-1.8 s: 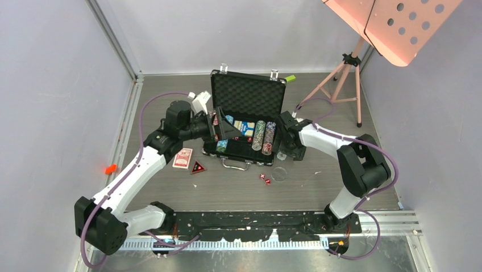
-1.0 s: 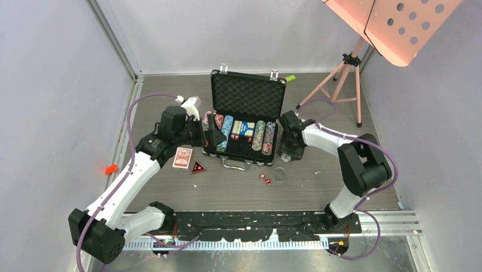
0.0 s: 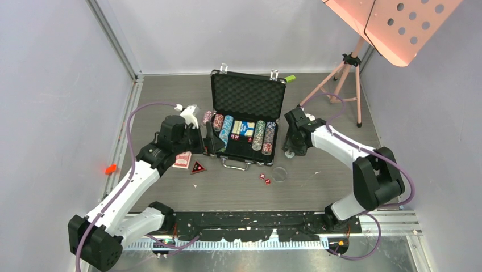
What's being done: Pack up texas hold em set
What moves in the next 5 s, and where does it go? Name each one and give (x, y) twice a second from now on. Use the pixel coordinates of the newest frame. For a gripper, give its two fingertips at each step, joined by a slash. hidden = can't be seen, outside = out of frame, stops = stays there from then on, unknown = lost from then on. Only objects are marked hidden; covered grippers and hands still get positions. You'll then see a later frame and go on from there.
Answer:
light blue poker chip stack: (289, 154) (285, 151) (278, 144) (276, 144) (276, 144) (275, 142) (260, 139) hidden hidden hidden hidden
robot's left gripper: (206, 143)/(224, 143) (232, 144)/(246, 146) (255, 144)/(264, 146) (264, 140)/(272, 142) (271, 140)/(275, 141) (273, 139)/(277, 139) (268, 139)/(268, 139) (235, 126)/(236, 126) (226, 123)/(227, 124) (231, 113)/(231, 113) (230, 114)/(231, 115)
robot's right gripper: (286, 151)/(295, 154) (282, 148)/(291, 152) (275, 138)/(282, 144) (273, 139)/(279, 145) (273, 139)/(279, 146) (272, 137)/(277, 144) (276, 134)/(286, 148) (287, 136)/(300, 148) (285, 140)/(299, 150) (284, 142)/(297, 151) (281, 141)/(295, 150)

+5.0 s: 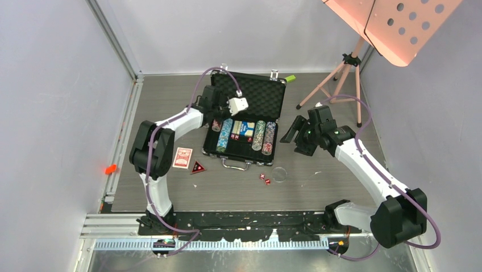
robot's left gripper: (230, 116)/(231, 116) (229, 120)/(229, 120) (228, 123)/(229, 123) (230, 124)/(231, 125) (234, 118)/(234, 119) (227, 124)/(227, 125) (223, 128)/(223, 129) (226, 121)/(226, 122) (226, 119)/(226, 120) (228, 123)/(229, 124) (225, 135)/(225, 136)

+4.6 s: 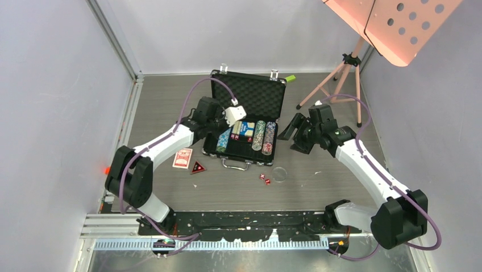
robot's left gripper: (227, 127)/(227, 128) (225, 134)/(226, 135) (227, 127)/(228, 128) (225, 127)/(225, 128) (223, 132)/(224, 132) (226, 125)/(226, 126) (227, 130)/(228, 131) (230, 140)/(230, 141) (228, 134)/(229, 135) (227, 133)/(227, 134) (222, 130)/(222, 131)

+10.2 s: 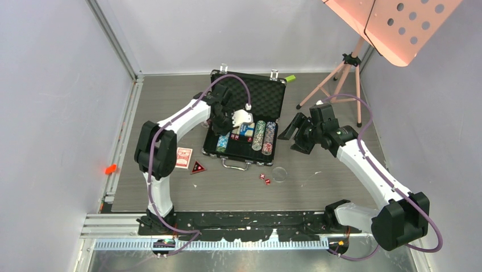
robot's left gripper: (226, 134)/(226, 135) (227, 134)/(227, 136) (227, 132)/(228, 136) (226, 126)/(227, 133) (229, 107)/(233, 114) (228, 111)/(230, 115) (224, 118)/(227, 124) (204, 107)/(226, 116) (201, 152)/(221, 155) (184, 154)/(206, 152) (178, 146)/(201, 145)
robot's right gripper: (279, 138)/(291, 147) (279, 138)/(291, 147) (279, 138)/(291, 147) (279, 138)/(291, 147) (279, 138)/(291, 147) (279, 138)/(291, 147) (280, 138)/(292, 147) (280, 148)/(300, 155) (276, 170)/(289, 172) (264, 181)/(274, 180) (263, 181)/(269, 181)

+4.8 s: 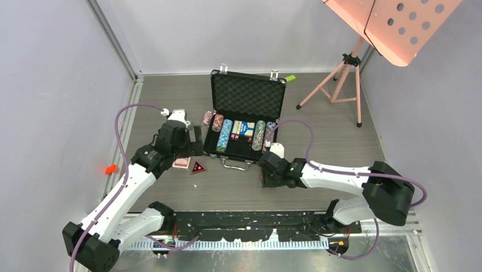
robot's right gripper: (263, 182)/(271, 181) (265, 179)/(270, 179) (258, 156)/(263, 156) (243, 134)/(248, 135) (240, 135)/(244, 136) (239, 135)/(245, 137) (240, 136)/(246, 138) (240, 137)/(244, 138) (239, 136)/(243, 138) (235, 136)/(245, 141) (241, 133)/(250, 136)

